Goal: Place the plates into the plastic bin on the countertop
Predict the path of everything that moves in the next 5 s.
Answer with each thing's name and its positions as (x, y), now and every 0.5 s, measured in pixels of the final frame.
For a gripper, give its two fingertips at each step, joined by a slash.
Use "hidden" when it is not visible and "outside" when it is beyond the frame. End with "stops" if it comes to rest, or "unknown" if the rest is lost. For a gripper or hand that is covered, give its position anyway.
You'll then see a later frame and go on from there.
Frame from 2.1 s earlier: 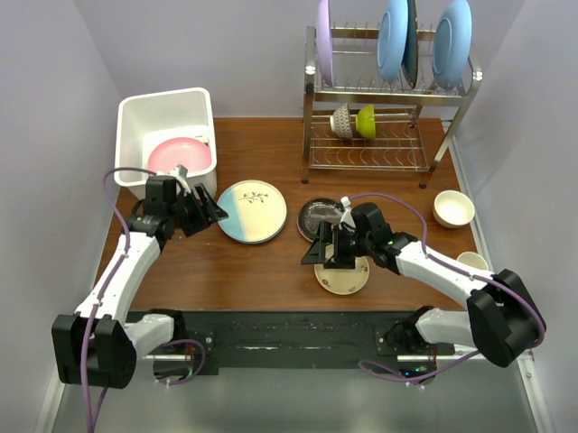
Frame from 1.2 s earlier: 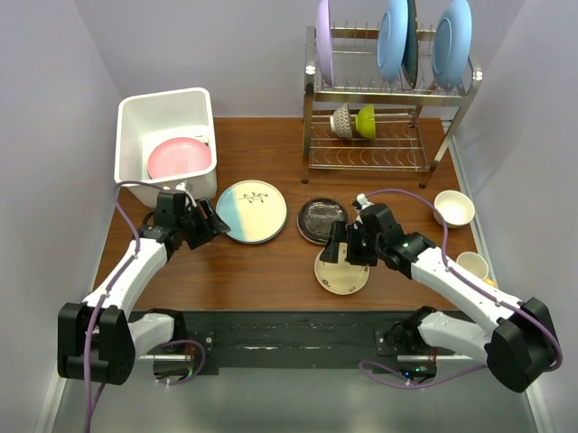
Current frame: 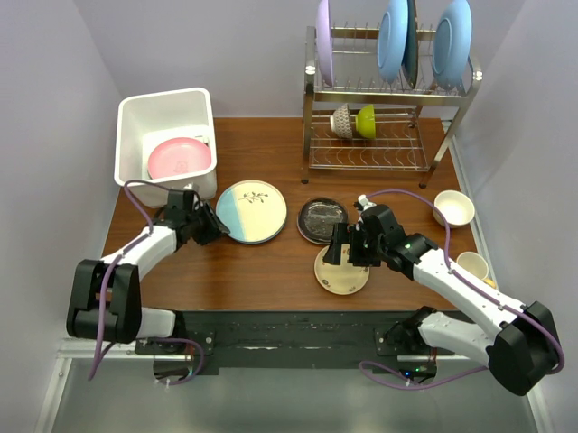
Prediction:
cream and blue plate: (252, 211) (252, 211) (253, 212) (253, 213) (253, 215) (253, 215) (253, 215) (253, 216) (251, 222) (249, 227) (249, 228)
robot's left gripper: (221, 235)/(228, 230) (225, 232)/(227, 230) (226, 230)/(227, 229) (226, 228)/(227, 227) (229, 241)/(229, 241) (228, 246)/(229, 245) (227, 246)/(229, 245) (226, 248)/(228, 247) (220, 249)/(231, 243) (214, 254)/(226, 247) (217, 254)/(228, 247)
robot's right gripper: (325, 258)/(352, 259) (324, 259)/(351, 260) (322, 259)/(348, 260) (307, 251)/(332, 254) (284, 238)/(304, 250) (267, 240)/(285, 255) (266, 235)/(274, 245) (271, 241)/(272, 241) (275, 244)/(275, 244) stops

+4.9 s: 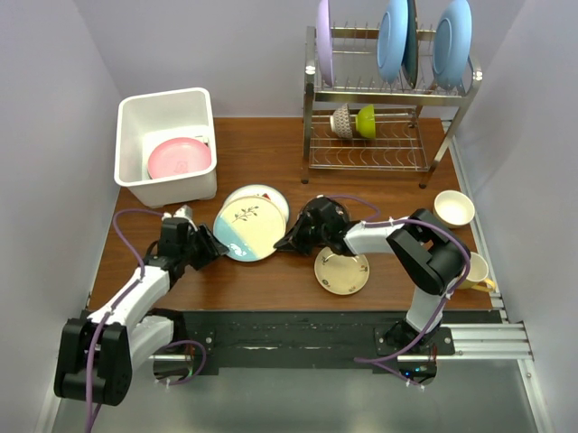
cream and blue plate: (249, 228) (250, 229) (253, 230) (257, 231) (258, 231) (258, 227) (258, 215) (258, 199) (259, 183) (253, 161) (237, 138)
robot's left gripper: (215, 256)/(227, 249) (225, 252)/(233, 246) (232, 246)/(233, 246) (233, 250)/(234, 249) (233, 249)/(233, 249) (233, 245)/(233, 245) (232, 234)/(233, 233) (231, 218)/(232, 218) (231, 201)/(232, 201) (231, 178)/(232, 177) (209, 157)/(209, 157)
robot's right gripper: (276, 246)/(277, 246) (276, 247)/(277, 247) (279, 249)/(279, 249) (275, 249)/(283, 255) (269, 238)/(289, 251) (277, 234)/(300, 244) (289, 229)/(313, 237) (293, 230)/(318, 236) (294, 230)/(320, 237) (296, 231)/(322, 237) (299, 232)/(326, 238)

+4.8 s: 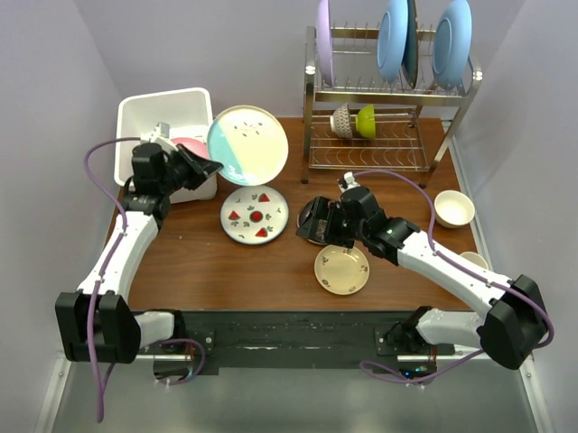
cream and blue plate: (247, 145) (214, 123) (189, 118) (167, 120) (165, 130) (169, 136) (174, 142) stops
robot's left gripper: (220, 165)/(220, 165) (189, 145)/(189, 145) (168, 143)/(168, 142) (147, 145)/(147, 144) (146, 153)/(146, 153) (152, 158)/(152, 158) (156, 161)/(157, 160) (155, 160)/(158, 155) (157, 163)/(163, 152) (153, 152)/(167, 133) (167, 135)/(187, 120)
robot's right gripper: (298, 231)/(325, 237) (300, 233)/(327, 238) (302, 239)/(330, 244) (305, 244)/(332, 249) (305, 247)/(332, 252) stops

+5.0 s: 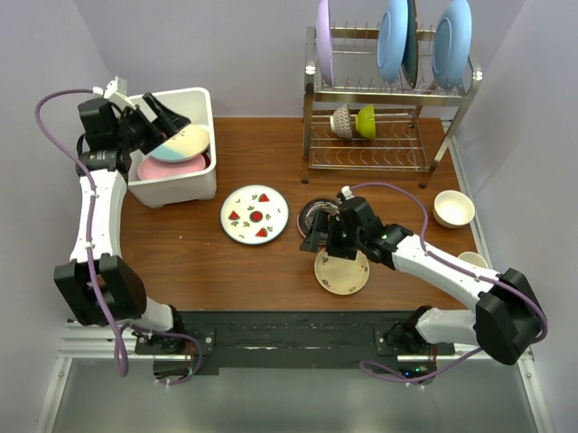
white watermelon-pattern plate: (255, 215) (255, 215) (255, 215) (255, 215) (255, 215) (254, 214) (251, 215) (251, 224) (253, 239) (254, 250) (254, 253)
robot's left gripper: (168, 135)/(188, 120) (199, 157)/(225, 150) (214, 205)/(242, 201) (211, 235)/(239, 228) (211, 238)/(239, 230) (211, 240)/(239, 232) (211, 249)/(239, 241) (211, 261)/(237, 251) (214, 278)/(238, 264) (223, 268)/(243, 254) (228, 263)/(242, 253)
robot's right gripper: (302, 247)/(328, 252) (297, 246)/(322, 253) (282, 243)/(304, 252) (271, 239)/(289, 250) (272, 236)/(279, 242) (270, 232)/(274, 235) (271, 234)/(273, 235) (275, 244)/(277, 245) (284, 254)/(286, 255) (283, 261)/(285, 262) (282, 263)/(283, 263)

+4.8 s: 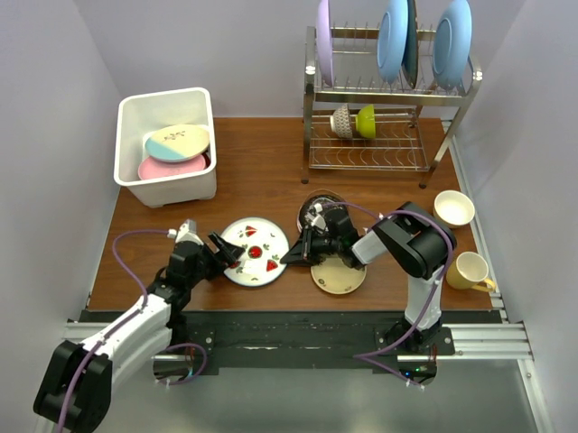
white watermelon-pattern plate: (254, 252) (256, 254) (260, 256) (264, 256) (268, 255) (271, 256) (272, 256) (273, 252) (271, 244) (272, 233) (272, 208)
robot's left gripper: (227, 262)/(243, 251) (230, 265)/(240, 259) (236, 270)/(243, 266) (240, 266)/(249, 263) (243, 263)/(250, 262) (247, 267)/(254, 266) (250, 266)/(252, 266) (251, 263)/(253, 262) (248, 256)/(250, 255) (249, 246)/(250, 246) (254, 224)/(255, 223)
robot's right gripper: (282, 263)/(283, 264) (285, 264)/(286, 265) (290, 269)/(292, 269) (293, 269)/(294, 269) (295, 269)/(296, 269) (297, 271)/(299, 271) (299, 269)/(301, 270) (285, 264)/(301, 264) (287, 259)/(304, 257) (295, 259)/(315, 255) (303, 264)/(324, 259)

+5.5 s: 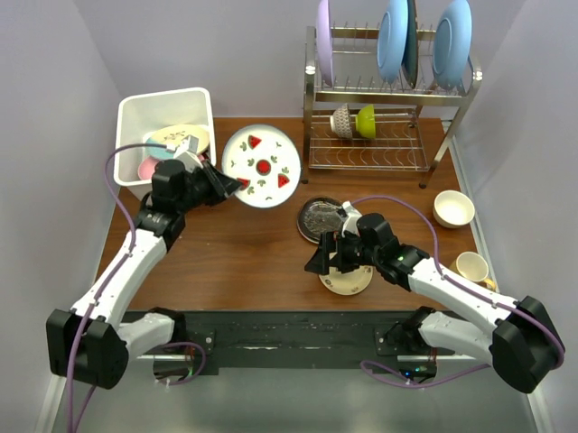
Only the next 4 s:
white watermelon-pattern plate: (261, 166) (253, 131) (225, 111) (201, 105) (178, 106) (163, 123) (166, 141) (169, 142) (175, 136)
robot's left gripper: (240, 184)/(242, 183) (232, 152)/(234, 151) (207, 133)/(208, 132) (188, 129)/(189, 128) (166, 131)/(166, 129) (152, 146)/(152, 145) (154, 160)/(155, 158) (158, 161)/(159, 159) (162, 151)/(163, 149)
robot's right gripper: (306, 267)/(327, 263) (307, 271)/(329, 267) (307, 272)/(329, 268) (308, 274)/(330, 271) (308, 275)/(330, 272) (308, 277)/(330, 274) stops

